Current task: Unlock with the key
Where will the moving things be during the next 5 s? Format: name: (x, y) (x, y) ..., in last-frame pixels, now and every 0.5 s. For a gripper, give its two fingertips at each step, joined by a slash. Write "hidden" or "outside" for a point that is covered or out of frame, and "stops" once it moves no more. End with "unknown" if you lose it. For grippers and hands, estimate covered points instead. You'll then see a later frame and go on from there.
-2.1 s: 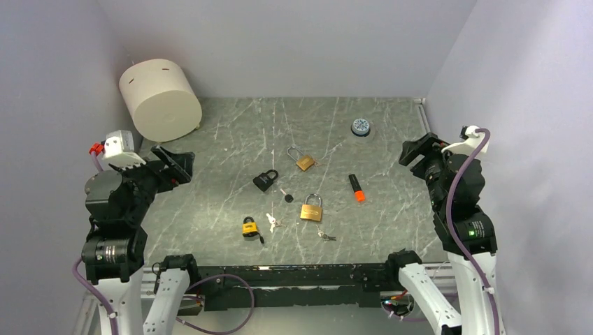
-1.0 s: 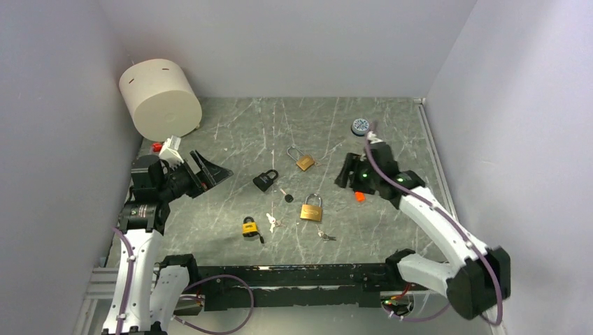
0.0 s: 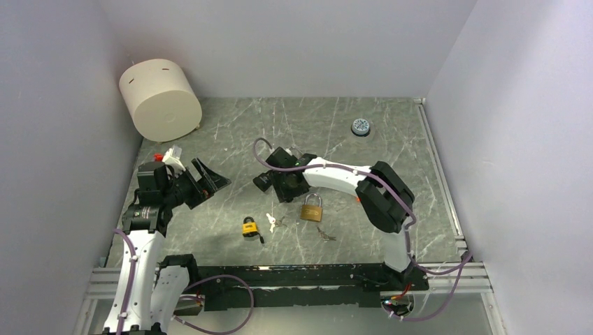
black-headed key: hidden hidden hidden hidden hidden hidden (276, 180) (275, 178) (276, 177) (277, 175) (288, 178)
robot's left gripper: (213, 193)/(229, 181) (212, 196)/(229, 183) (227, 202)/(239, 186) (253, 200)/(265, 187) (269, 198)/(273, 193) (272, 188)/(272, 188) (276, 172)/(276, 172) (277, 166)/(277, 166) (278, 167)/(278, 167) (279, 165)/(279, 165) (266, 158)/(279, 151)
robot's right gripper: (283, 201)/(296, 195) (284, 200)/(289, 198) (292, 203)/(297, 200) (277, 202)/(282, 199) (272, 206)/(276, 202) (270, 202)/(287, 193) (276, 182)/(280, 179) (275, 181)/(276, 181) (276, 178)/(277, 178) (275, 177)/(275, 177) (284, 179)/(285, 179)

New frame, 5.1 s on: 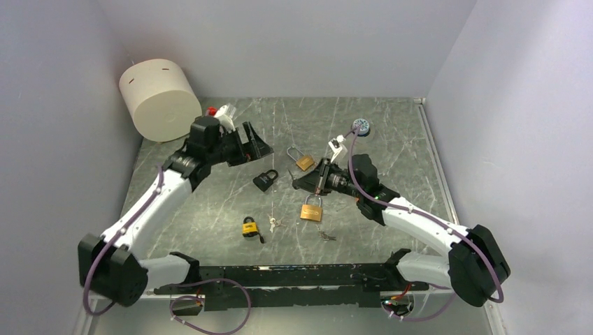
black padlock: (265, 180) (265, 180) (265, 180) (264, 180) hidden hidden (285, 180) (293, 185) (297, 181) stops
black-headed key: (293, 180) (305, 199) (306, 203) (306, 205) (307, 206) (305, 207) (301, 208) (301, 202) (303, 196) stops
robot's left gripper: (252, 156)/(272, 150) (246, 182)/(268, 180) (250, 182)/(272, 183) (258, 181)/(272, 185) (240, 179)/(255, 183) (243, 187)/(259, 189) (284, 187)/(297, 178) (295, 196)/(302, 182) (301, 188)/(304, 172) stops
robot's right gripper: (294, 184)/(294, 184) (306, 203)/(306, 203) (305, 206)/(305, 206) (305, 208)/(306, 208) (306, 211)/(307, 211) (306, 211)/(306, 211) (297, 211)/(297, 211) (300, 204)/(300, 204) (304, 197)/(304, 197) stops

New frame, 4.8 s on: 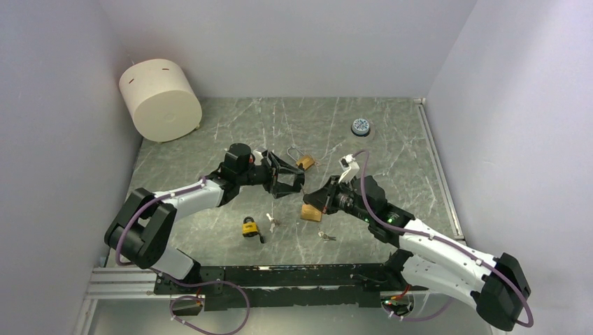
black padlock: (297, 180) (297, 180) (292, 180) (283, 183) (278, 184) (276, 184) (273, 186) (253, 192) stops
black-headed key: (305, 195) (303, 195) (305, 201) (298, 205) (292, 208) (289, 208) (288, 208) (294, 206) (296, 211) (296, 211) (293, 208)
robot's left gripper: (300, 188)/(303, 173) (299, 189)/(302, 174) (293, 190)/(299, 176) (280, 191)/(289, 178) (276, 194)/(286, 181) (274, 196)/(284, 183) (272, 196)/(282, 183) (248, 200)/(262, 192) (243, 204)/(257, 199) (241, 202)/(260, 194) (243, 187)/(265, 179)
robot's right gripper: (305, 197)/(306, 197) (304, 196)/(304, 196) (304, 202)/(305, 202) (299, 206)/(299, 206) (290, 210)/(290, 210) (288, 209)/(288, 209) (286, 208)/(287, 208) (294, 210)/(295, 210) (295, 212)/(295, 213) stops

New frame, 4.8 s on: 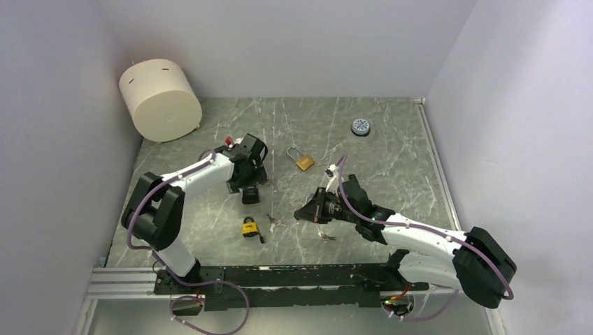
black-headed key: (296, 212) (285, 198) (281, 194) (280, 195) (281, 189) (284, 181) (287, 179) (288, 188) (289, 202) (284, 209) (280, 215)
robot's left gripper: (239, 191)/(260, 184) (264, 186)/(282, 172) (273, 194)/(280, 188) (276, 194)/(279, 192) (280, 185)/(280, 185) (288, 169)/(288, 169) (290, 168)/(290, 168) (286, 170)/(293, 169) (243, 178)/(268, 171) (237, 196)/(261, 192) (244, 198)/(259, 195)
robot's right gripper: (296, 214)/(296, 214) (287, 203)/(287, 203) (283, 198)/(283, 197) (282, 198)/(283, 198) (274, 203)/(290, 194) (283, 189)/(286, 187) (283, 187)/(282, 186) (284, 186)/(284, 186) (286, 208)/(286, 208) (281, 223)/(281, 223) (280, 223)/(280, 223)

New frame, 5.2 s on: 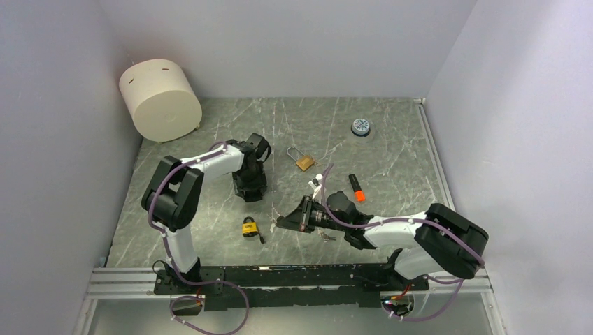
black padlock: (252, 191) (259, 197) (263, 199) (264, 198) (265, 197) (264, 196) (264, 192) (267, 176) (275, 159) (282, 162) (286, 174)
black-headed key: (278, 218) (271, 218) (271, 217) (271, 215) (272, 213) (270, 211) (268, 204) (271, 192) (278, 180) (279, 185) (277, 199)
robot's left gripper: (246, 197)/(261, 194) (257, 206)/(270, 198) (259, 208)/(272, 200) (260, 207)/(273, 198) (261, 205)/(274, 196) (261, 205)/(273, 195) (260, 201)/(272, 192) (268, 182)/(279, 173) (276, 171)/(285, 163) (278, 173)/(287, 170) (287, 185)/(288, 187)
robot's right gripper: (278, 224)/(278, 224) (272, 226)/(272, 226) (269, 224)/(269, 224) (270, 220)/(271, 220) (271, 216)/(271, 216) (269, 213)/(269, 214) (265, 206)/(265, 206) (271, 191)/(272, 191) (276, 181)/(277, 182) (301, 176)/(309, 174) (297, 176)/(305, 174)

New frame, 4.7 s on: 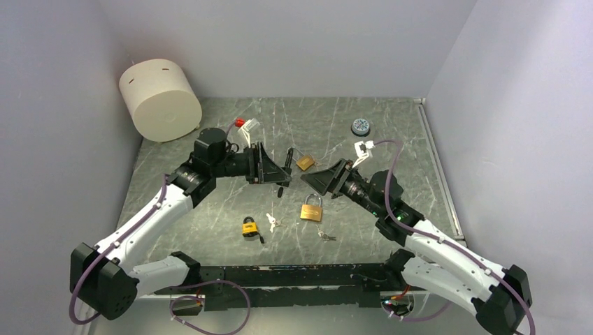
black padlock: (287, 167) (284, 181) (284, 188) (285, 188) (266, 181) (259, 178) (239, 172) (236, 169) stops
black-headed key: (281, 192) (274, 206) (274, 212) (271, 208) hidden hidden hidden hidden (232, 180) hidden hidden
robot's left gripper: (284, 178)/(290, 178) (285, 190)/(284, 194) (286, 197)/(284, 203) (281, 192)/(284, 198) (251, 178)/(265, 181) (245, 176)/(261, 177) (230, 172)/(245, 170) (222, 173)/(236, 169) (219, 165)/(242, 157) (244, 181)/(266, 176) (244, 192)/(264, 186)
robot's right gripper: (302, 175)/(310, 175) (296, 174)/(302, 169) (289, 174)/(290, 169) (296, 177)/(297, 176) (304, 178)/(304, 178) (301, 179)/(311, 179) (308, 190)/(318, 191) (314, 198)/(325, 201) (331, 203)/(345, 205) (325, 228)/(339, 227) (318, 234)/(329, 230)

